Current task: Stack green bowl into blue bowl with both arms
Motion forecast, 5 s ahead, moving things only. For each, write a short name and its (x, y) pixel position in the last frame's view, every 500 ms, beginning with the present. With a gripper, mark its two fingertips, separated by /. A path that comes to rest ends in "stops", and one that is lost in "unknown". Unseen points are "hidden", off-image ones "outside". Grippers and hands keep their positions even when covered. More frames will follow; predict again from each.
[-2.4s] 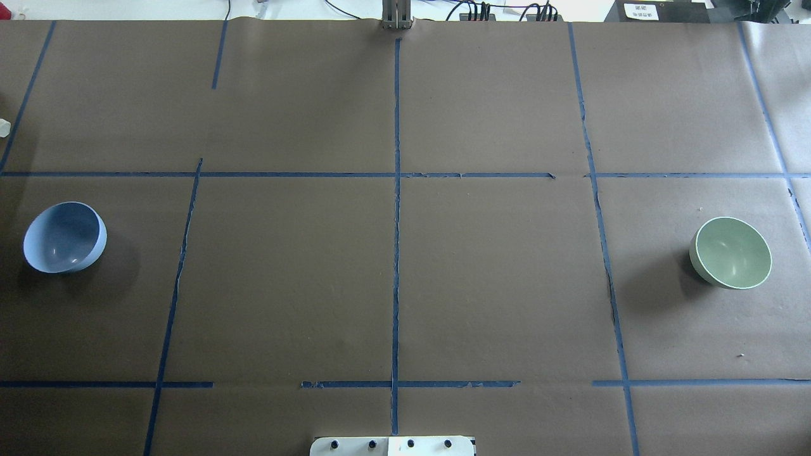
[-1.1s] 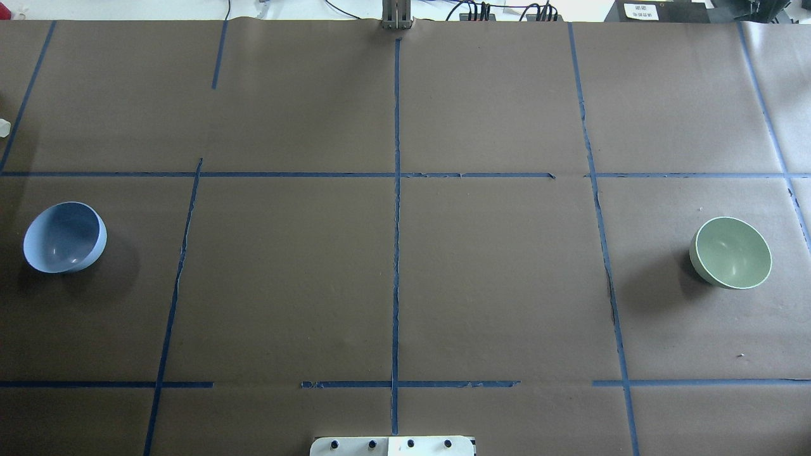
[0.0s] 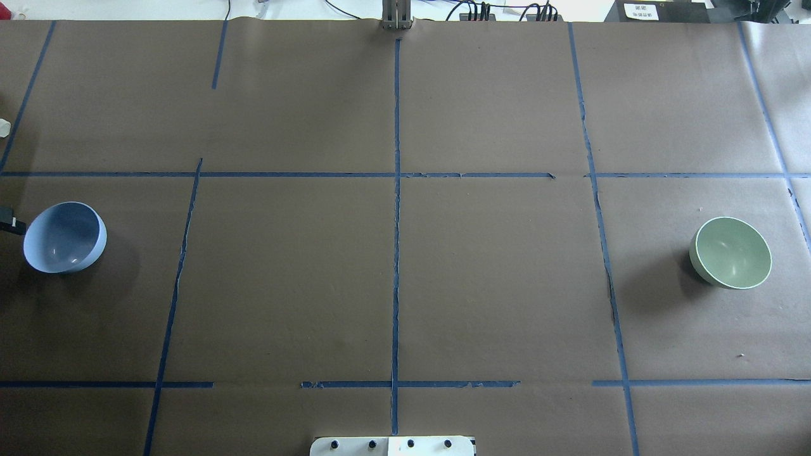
blue bowl: (65, 237) (65, 237) (66, 238) (104, 232) (214, 216) (330, 214) (381, 232) (387, 241) stops
robot's left gripper: outside/(30, 234) (9, 254)/(52, 247) (32, 255)/(44, 253) (65, 241)/(67, 240) (189, 208)/(192, 207) (328, 245)/(330, 244) (350, 251)/(352, 250) (356, 258)/(358, 257) (336, 260)/(374, 244) (284, 237)/(334, 216) (230, 229)/(286, 210)
robot's right gripper: outside outside outside outside outside outside outside outside outside outside (775, 227)/outside

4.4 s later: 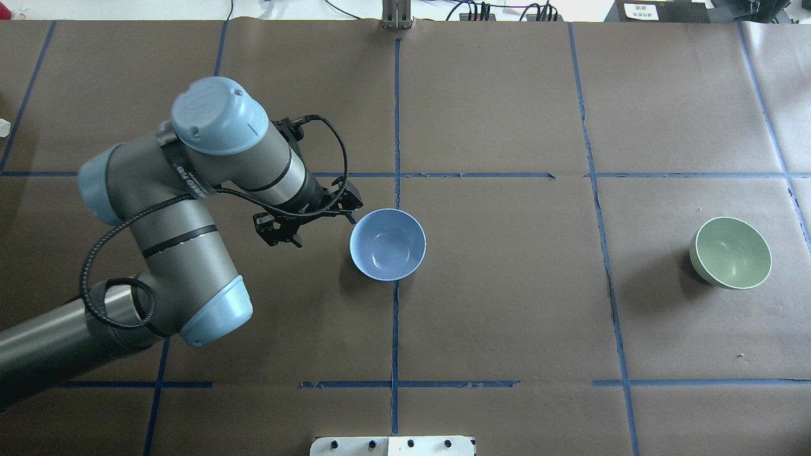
green bowl: (731, 253) (731, 253) (731, 253) (731, 253) (725, 254) (643, 219) (543, 177) (461, 174) (415, 204) (383, 231) (385, 242)
robot's left gripper: (302, 243)/(350, 222) (241, 230)/(296, 211) (219, 225)/(275, 206) (216, 224)/(272, 206) (211, 226)/(267, 209) (207, 227)/(263, 211) (188, 226)/(245, 213) (139, 220)/(196, 216) (102, 220)/(160, 218) (26, 195)/(87, 194) outside/(31, 186)
robot's right gripper: outside (792, 219)/outside (754, 250)/(795, 255) (740, 263)/(777, 267) (740, 261)/(745, 261) (691, 227)/(692, 228) (561, 194)/(563, 195) (442, 206)/(444, 207) (408, 235)/(410, 235) (414, 241)/(417, 242) (401, 226)/(437, 236)

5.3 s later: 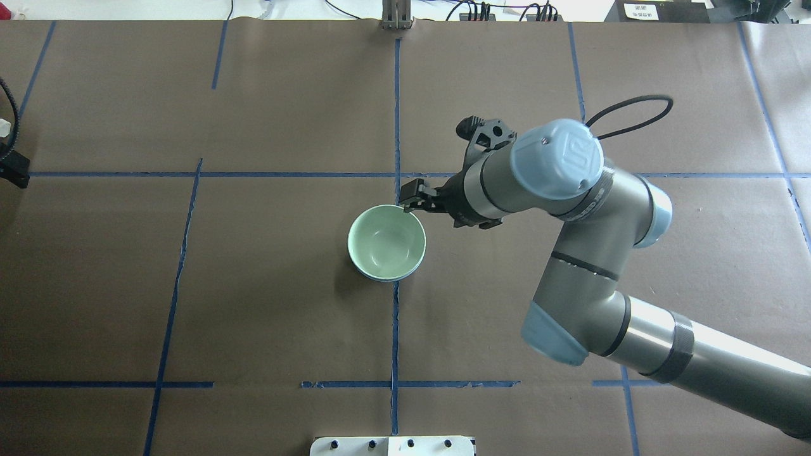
robot's right gripper: (440, 186)/(487, 199) (605, 141)/(653, 142) (787, 130)/outside outside outside outside outside outside outside outside outside

